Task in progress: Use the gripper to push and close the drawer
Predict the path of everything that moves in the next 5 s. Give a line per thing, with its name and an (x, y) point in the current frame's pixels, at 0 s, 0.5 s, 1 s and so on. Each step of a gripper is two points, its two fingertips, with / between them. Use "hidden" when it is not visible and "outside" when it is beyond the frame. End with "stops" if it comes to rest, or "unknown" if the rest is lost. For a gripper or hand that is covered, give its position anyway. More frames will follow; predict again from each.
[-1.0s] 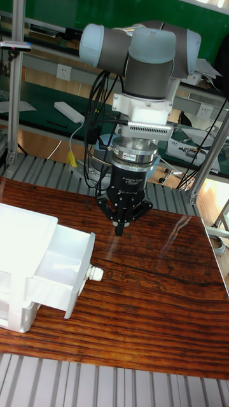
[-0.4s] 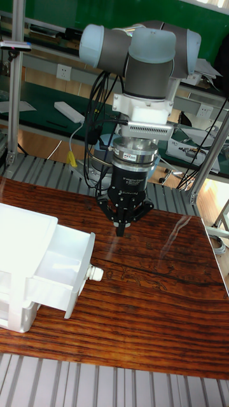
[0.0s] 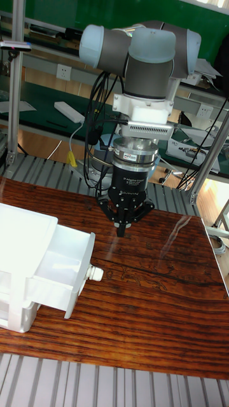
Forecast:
white plastic drawer with white knob: (54, 268) (54, 268) (54, 268) (54, 268) (54, 268) (54, 268) (53, 268) (51, 266) (45, 264) (37, 262) (31, 260)
black two-finger gripper: (119, 236)/(122, 236) (118, 235)/(121, 235) (117, 234)/(120, 234) (115, 232)/(119, 233) (111, 233)/(114, 234) (106, 235)/(109, 236) (100, 237)/(104, 238) (94, 240)/(97, 241) (87, 240)/(90, 241) (79, 240)/(82, 241) (73, 240)/(76, 241)

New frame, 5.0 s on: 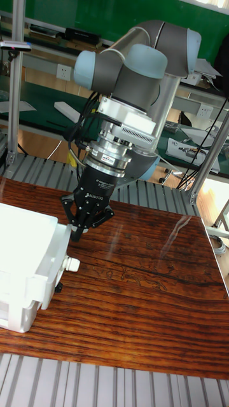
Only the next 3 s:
white plastic drawer with white knob: (31, 260) (25, 258) (19, 256) (18, 256) stops
black two-finger gripper: (73, 240)/(76, 241) (67, 237)/(70, 238) (63, 234)/(66, 235) (67, 234)/(70, 235) (72, 234)/(75, 235) (82, 230)/(86, 231) (89, 228)/(92, 229)

